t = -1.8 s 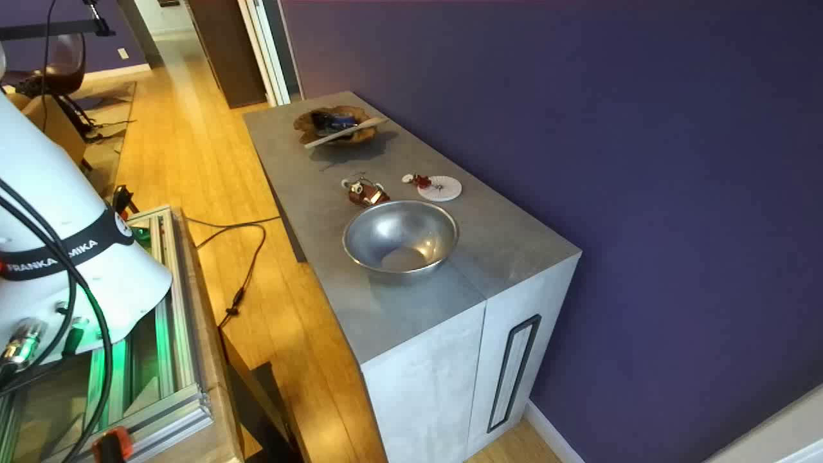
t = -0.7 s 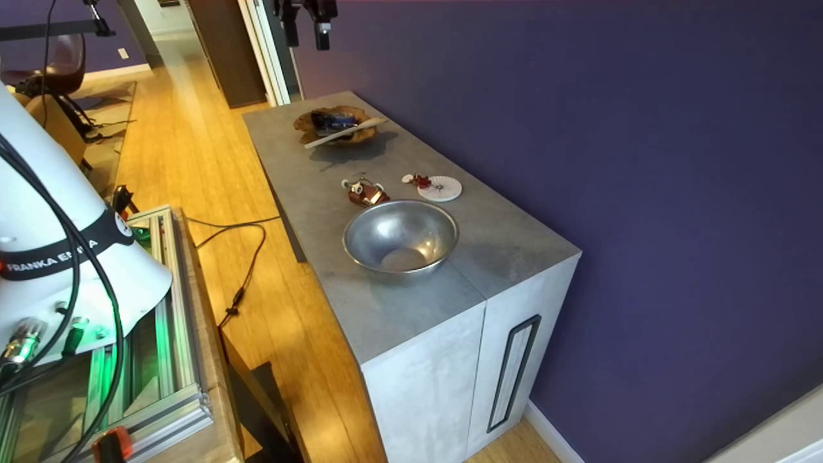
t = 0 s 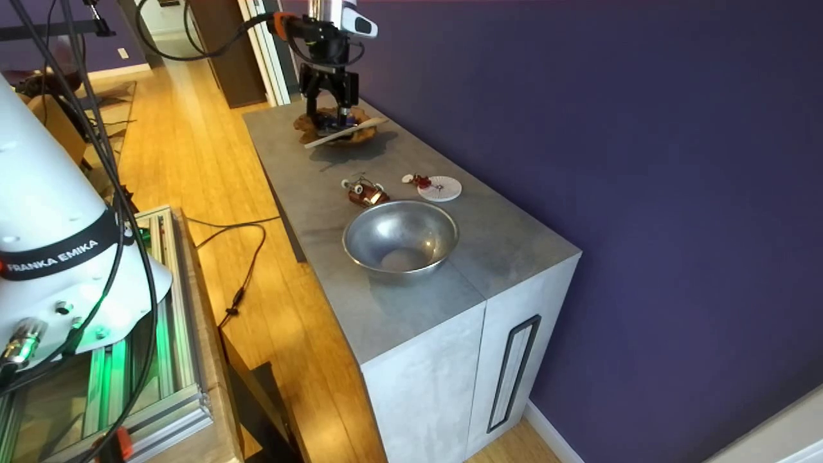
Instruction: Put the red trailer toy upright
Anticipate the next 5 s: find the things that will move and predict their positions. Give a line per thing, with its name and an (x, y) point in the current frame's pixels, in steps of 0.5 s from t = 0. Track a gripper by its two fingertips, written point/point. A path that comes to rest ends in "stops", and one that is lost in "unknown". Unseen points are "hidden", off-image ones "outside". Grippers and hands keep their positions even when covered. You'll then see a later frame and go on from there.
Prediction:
gripper: (342, 125)/(314, 118) (352, 141)/(324, 135) (351, 146)/(322, 141) (366, 151)/(336, 148) (381, 165)/(350, 162) (386, 172)/(357, 170) (390, 174)/(360, 172) (392, 178)/(360, 176) (398, 183)/(366, 183) (391, 192)/(372, 191) (382, 193)/(380, 193)

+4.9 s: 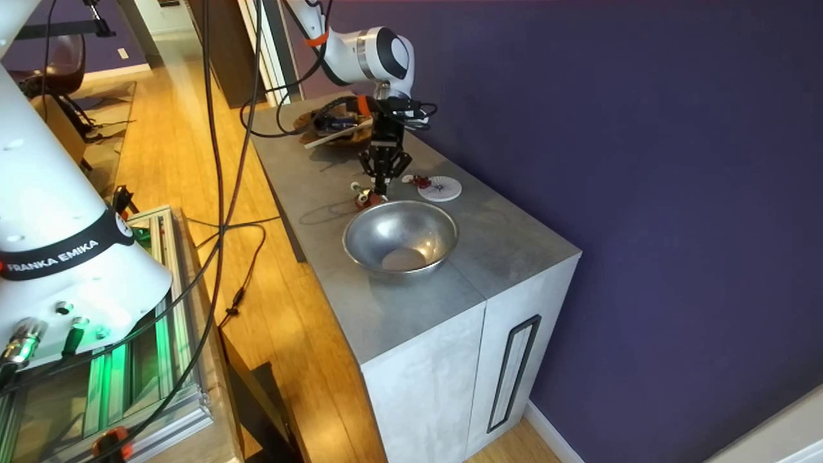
red trailer toy: (369, 198) (368, 193) (368, 188) (368, 188) (365, 186) (363, 182) (351, 168) (344, 166) hidden hidden hidden
gripper: (385, 195)/(379, 194) (378, 183)/(377, 183) (377, 172)/(376, 172) (377, 171)/(375, 171) (365, 165)/(364, 165) (364, 163)/(362, 163) (359, 137)/(357, 137) (353, 139)/(351, 139) (350, 145)/(348, 145) (367, 150)/(365, 150) (373, 156)/(367, 156)

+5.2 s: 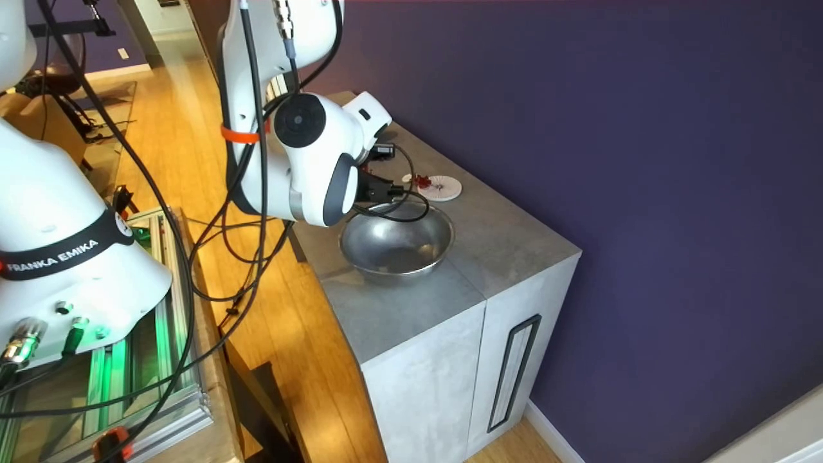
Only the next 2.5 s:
gripper: (378, 157)/(364, 157) (386, 150)/(353, 151) (370, 134)/(331, 134) (360, 125)/(322, 123) (334, 128)/(298, 123) (321, 132)/(286, 125)

